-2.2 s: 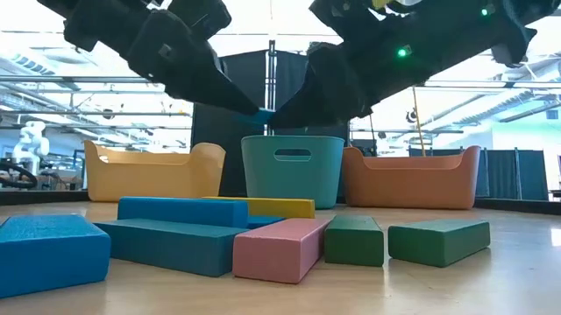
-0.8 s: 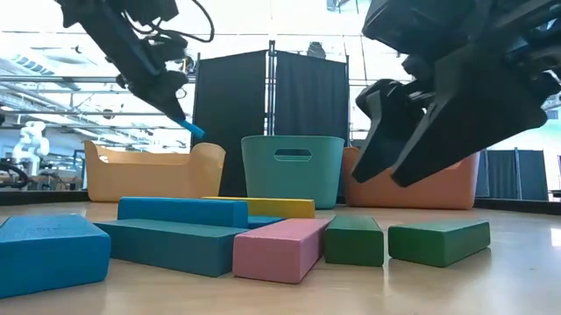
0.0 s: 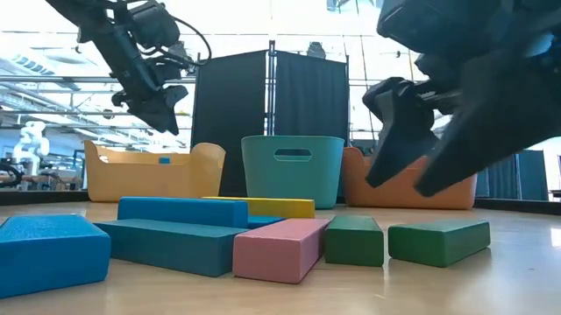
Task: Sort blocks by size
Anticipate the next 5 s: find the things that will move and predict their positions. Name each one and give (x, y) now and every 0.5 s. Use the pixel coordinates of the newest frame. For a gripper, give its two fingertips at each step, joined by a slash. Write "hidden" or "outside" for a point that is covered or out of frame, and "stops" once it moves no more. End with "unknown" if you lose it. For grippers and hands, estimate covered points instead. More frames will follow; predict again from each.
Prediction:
green block: (439, 241) (439, 241) (394, 228) (324, 185) (252, 124) (241, 106) (238, 103) (230, 100) (222, 96) (201, 101) (178, 110)
green block: (354, 240) (354, 240) (332, 236) (320, 233) stops
yellow block: (259, 209) (259, 209) (243, 209) (231, 208) stops
flat blue block: (219, 225) (219, 225) (192, 224) (176, 223) stops
robot's left gripper: (164, 131)/(174, 133) (178, 129)/(188, 127) (200, 108)/(208, 103) (208, 91)/(210, 86) (220, 81)/(218, 74) (223, 110)/(217, 105) (240, 104)/(235, 100) (239, 103)/(237, 101) (225, 96)/(226, 96) (187, 82)/(189, 82) (163, 112)/(168, 113)
robot's right gripper: (415, 187)/(372, 180) (508, 227)/(425, 220) (450, 242)/(427, 237) (337, 187)/(333, 183) (261, 130)/(263, 129) (250, 114)/(253, 115) (248, 113)/(251, 113) (248, 113)/(253, 114) (252, 128)/(263, 132) (242, 134)/(253, 141) (193, 164)/(211, 169)

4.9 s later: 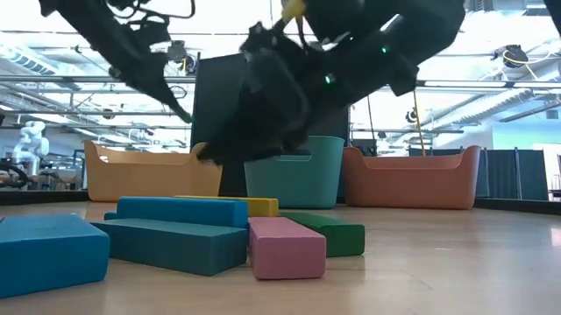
light blue block: hidden hidden hidden hidden (216, 181) (217, 167) (212, 143) (203, 118) (200, 102) (200, 106) (185, 117)
robot's left gripper: (170, 102)/(174, 103) (139, 139)/(148, 142) (146, 141)/(158, 143) (162, 127)/(167, 126) (161, 112)/(156, 105) (172, 125)/(167, 120) (186, 130)/(194, 115) (197, 115)/(200, 92) (200, 102)/(201, 100) (203, 98)/(203, 96) (172, 117)/(173, 117)
robot's right gripper: (201, 155)/(217, 160) (176, 178)/(200, 183) (199, 216)/(223, 215) (214, 232)/(226, 228) (213, 215)/(219, 212) (204, 166)/(210, 164) (216, 143)/(223, 138) (205, 108)/(211, 102) (205, 108)/(212, 100) (234, 131)/(249, 115) (223, 140)/(234, 137)

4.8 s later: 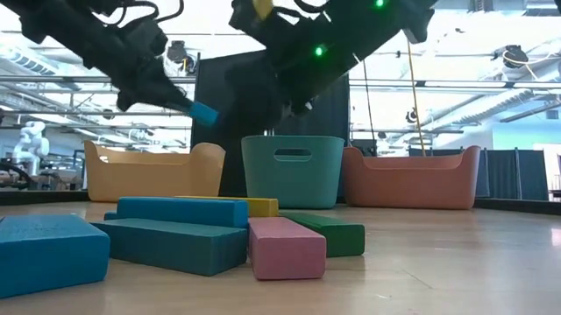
light blue block: (195, 110) (169, 126) (155, 139) (151, 148) hidden hidden hidden hidden hidden hidden hidden
robot's left gripper: (185, 108)/(186, 106) (162, 123)/(163, 122) (149, 135)/(151, 135) (144, 137)/(155, 140) (166, 119)/(179, 117) (170, 119)/(181, 116) (167, 121)/(178, 119) (167, 121)/(178, 119) (166, 123)/(177, 120) (173, 113)/(182, 111) (176, 101)/(180, 92)
robot's right gripper: (221, 136)/(235, 129) (265, 159)/(270, 156) (401, 198)/(374, 198) outside/(549, 162) outside outside outside outside outside (495, 220)/(480, 208) (336, 161)/(336, 152)

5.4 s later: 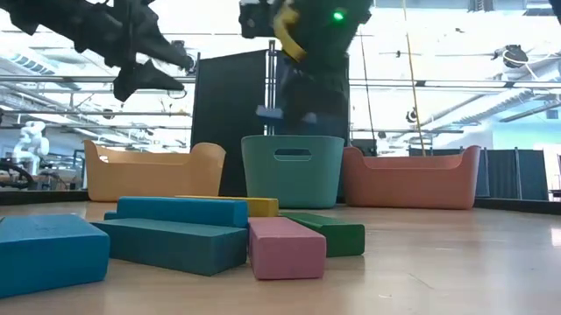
dark blue block: (289, 119) (259, 104) (232, 90) (222, 82) (215, 82) (198, 83) (174, 111) (165, 138) hidden hidden hidden
robot's left gripper: (184, 88)/(189, 68) (194, 70)/(199, 43) (205, 80)/(212, 56) (205, 87)/(214, 67) (209, 80)/(210, 77) (207, 78)/(208, 75) (168, 107)/(170, 106) (158, 132)/(160, 132) (157, 150)/(166, 149) (188, 131)/(195, 128) (205, 101)/(208, 94)
robot's right gripper: (290, 122)/(291, 116) (258, 99)/(259, 94) (234, 92)/(235, 88) (225, 85)/(226, 81) (222, 86)/(223, 82) (234, 97)/(242, 82) (268, 115)/(279, 104) (273, 85)/(289, 83) (289, 93)/(304, 101) (296, 93)/(307, 106) (291, 128)/(300, 138)

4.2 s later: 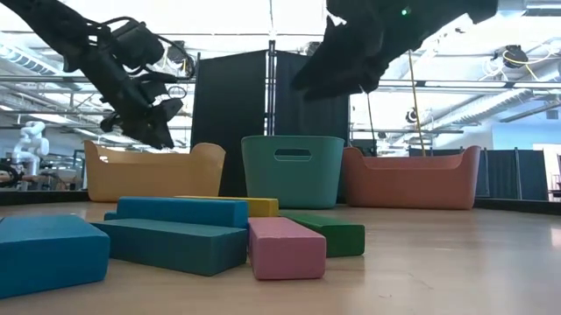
green block: (323, 233) (323, 233) (323, 233) (323, 233) (323, 233) (327, 224) (329, 221) (333, 221) (338, 221) (310, 179) (280, 136)
robot's left gripper: (161, 148)/(170, 147) (202, 113)/(207, 108) (205, 92)/(206, 84) (187, 76)/(182, 64) (167, 105)/(159, 95) (170, 113)/(163, 105) (171, 113)/(164, 105) (172, 114)/(166, 107) (175, 114)/(170, 108) (183, 101)/(180, 91) (209, 84)/(211, 64)
robot's right gripper: (292, 87)/(305, 98) (301, 126)/(310, 132) (293, 124)/(299, 139) (287, 143)/(292, 158) (291, 201)/(298, 211) (317, 220)/(326, 210) (299, 143)/(323, 164) (290, 209)/(328, 217) (313, 234)/(343, 229) (304, 202)/(312, 198) (269, 137)/(276, 131)

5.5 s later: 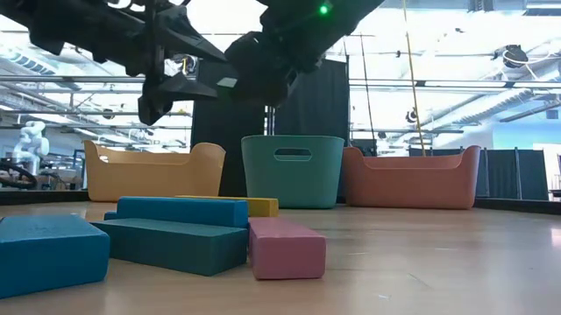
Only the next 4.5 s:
green block: (240, 88) (234, 84) (224, 75) (223, 78) (207, 99) (178, 130) (170, 146) hidden hidden hidden
robot's left gripper: (221, 96)/(227, 63) (223, 99)/(227, 62) (228, 77)/(228, 68) (226, 80)/(227, 77) (197, 99)/(198, 97) (171, 125)/(173, 125) (166, 144)/(170, 143) (175, 141)/(187, 137) (200, 119)/(205, 109) (198, 101)/(199, 88)
robot's right gripper: (239, 96)/(245, 90) (232, 89)/(239, 83) (227, 81)/(234, 75) (236, 85)/(252, 72) (271, 135)/(288, 126) (275, 158)/(290, 149) (253, 159)/(265, 158) (250, 150)/(265, 154) (267, 138)/(278, 149) (242, 177)/(262, 181)

